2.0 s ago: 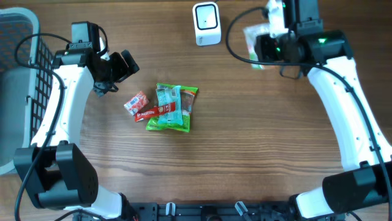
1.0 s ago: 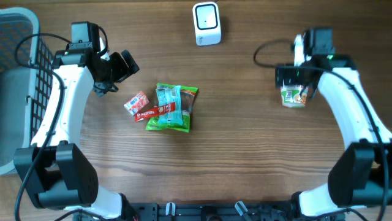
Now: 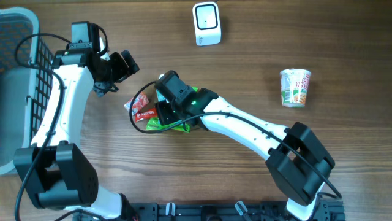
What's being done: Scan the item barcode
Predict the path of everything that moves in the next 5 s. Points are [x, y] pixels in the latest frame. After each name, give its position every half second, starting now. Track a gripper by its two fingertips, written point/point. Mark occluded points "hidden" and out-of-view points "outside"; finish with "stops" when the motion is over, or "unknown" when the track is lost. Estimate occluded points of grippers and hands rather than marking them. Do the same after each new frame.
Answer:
teal packet: [168, 104] [168, 105] [168, 105] [168, 106] [168, 106] [168, 106] [168, 107] [180, 110] [206, 114] [214, 117] [216, 120]
red Nescafe stick sachet: [155, 112] [153, 112] [150, 112] [148, 112] [147, 112] [145, 113] stops
small red and white pack: [136, 103] [133, 100] [131, 97] [128, 95] stops
robot's left gripper: [113, 84]/[137, 68] [113, 84]/[137, 68] [113, 84]/[137, 68] [120, 80]/[130, 72] [158, 98]/[158, 98] [158, 101]/[159, 101] [158, 101]/[159, 100] [154, 99]/[155, 99] [141, 86]/[142, 85] [180, 85]/[180, 85] [209, 104]/[209, 104]
robot's right gripper: [158, 113]/[174, 107] [166, 110]/[166, 110] [147, 110]/[162, 104] [182, 92]/[195, 91] [177, 105]/[184, 104] [173, 107]/[180, 106] [169, 110]/[176, 110] [177, 111]/[178, 111] [218, 122]/[224, 121] [230, 98]/[246, 96] [241, 115]/[242, 115]

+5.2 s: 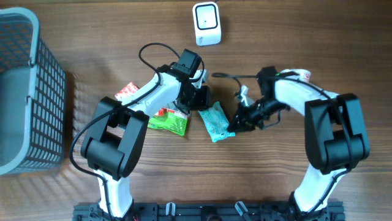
teal packet: [216, 122] [216, 124] [216, 129] [210, 128] [208, 127] [210, 126] [211, 128] [211, 128] [213, 124] [217, 119] [226, 111]
robot's left gripper: [208, 107]/[208, 107] [203, 114]/[203, 114] [197, 101]/[199, 101] [177, 90]/[179, 89] [177, 107]/[177, 107] [197, 138]/[197, 138] [188, 117]/[189, 117] [185, 127]/[186, 127] [196, 132]/[196, 132] [160, 84]/[161, 84] [136, 83]/[138, 81]
robot's right gripper: [229, 129]/[229, 129] [230, 124]/[230, 124] [236, 98]/[237, 98] [216, 151]/[216, 151] [221, 126]/[227, 126] [217, 100]/[227, 100] [224, 122]/[232, 121] [220, 120]/[234, 119] [219, 125]/[221, 125] [231, 117]/[232, 117] [239, 106]/[240, 105]

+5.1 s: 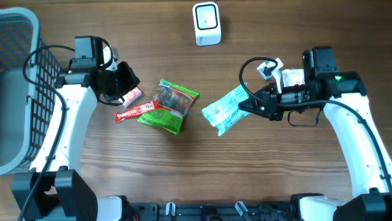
teal packet: [228, 109] [220, 102] [247, 64] [243, 42] [229, 26] [215, 10] [241, 71] [247, 99] [246, 99] [255, 99] [261, 98]
robot's left gripper: [136, 82]/[138, 81] [123, 77]/[127, 74] [93, 81]/[116, 62] stops
robot's right gripper: [239, 105]/[240, 105] [230, 98]/[231, 97] [254, 70]/[256, 70] [243, 3]/[246, 2] [212, 5]/[213, 4] [213, 7]/[214, 5] [245, 59]/[247, 57] [243, 89]/[267, 75] [221, 86]/[228, 87] [247, 102]/[248, 102] [245, 94]/[247, 94]

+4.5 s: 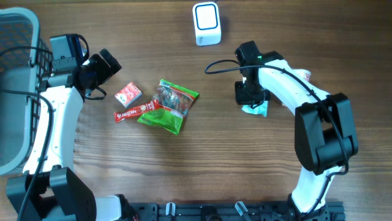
teal packet: [255, 99] [261, 98] [274, 97] stops
green and clear snack bag: [168, 107] [168, 107] [168, 107] [168, 107] [168, 107] [168, 107] [194, 113] [216, 108] [220, 107] [223, 106] [225, 106]
robot's right gripper: [247, 102]/[248, 102] [245, 94]/[247, 94] [262, 98]/[265, 98] [201, 95]/[218, 93] [169, 123]/[183, 123] [171, 121]/[183, 128] [217, 119]/[217, 119] [215, 99]/[236, 92] [230, 111]/[250, 112] [230, 119]/[231, 120] [239, 107]/[261, 105]

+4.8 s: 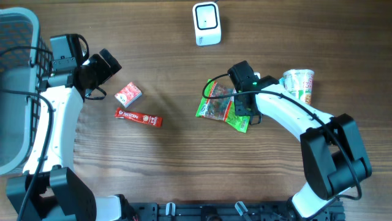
green and clear snack bag: [225, 106] [225, 106] [225, 106] [227, 106] [225, 107] [221, 108] [219, 108] [218, 110] [221, 106] [226, 99] [237, 82]
robot's left gripper: [93, 82]/[116, 62] [95, 84]/[117, 64] [188, 82]/[188, 82] [215, 97]/[215, 97] [209, 109]/[209, 109] [208, 109]/[208, 109] [208, 109]/[208, 109] [176, 66]/[176, 65] [101, 65]/[103, 63] [75, 75]/[103, 61] [74, 76]/[102, 62]
robot's right gripper: [245, 108]/[255, 107] [237, 98]/[265, 99] [236, 108]/[260, 112] [232, 109]/[251, 112] [217, 108]/[238, 111] [215, 106]/[232, 111] [216, 110]/[222, 113] [211, 114]/[212, 114] [218, 111]/[219, 111] [219, 106]/[220, 105] [234, 83]/[235, 83]

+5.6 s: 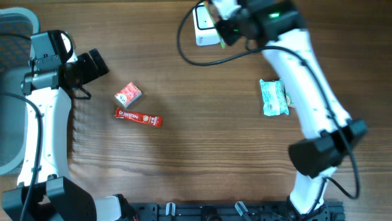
instant noodle cup: [298, 88] [298, 88] [298, 88] [300, 87] [302, 87] [304, 86] [306, 86] [309, 86] stops
teal packet: [274, 97] [274, 97] [274, 97] hidden hidden hidden hidden hidden [284, 93] stops
green and clear snack bag: [222, 20] [214, 5] hidden hidden hidden [271, 106] [272, 105] [273, 103] stops
robot's right gripper: [221, 21]/[222, 20] [208, 1]/[208, 0] [213, 14]/[214, 13] [255, 85]/[257, 83] [226, 90]/[250, 83] [236, 116]/[252, 114] [226, 109]/[242, 104] [136, 116]/[145, 105] [121, 117]/[126, 109] [127, 124]/[131, 116] [133, 124]/[136, 118]

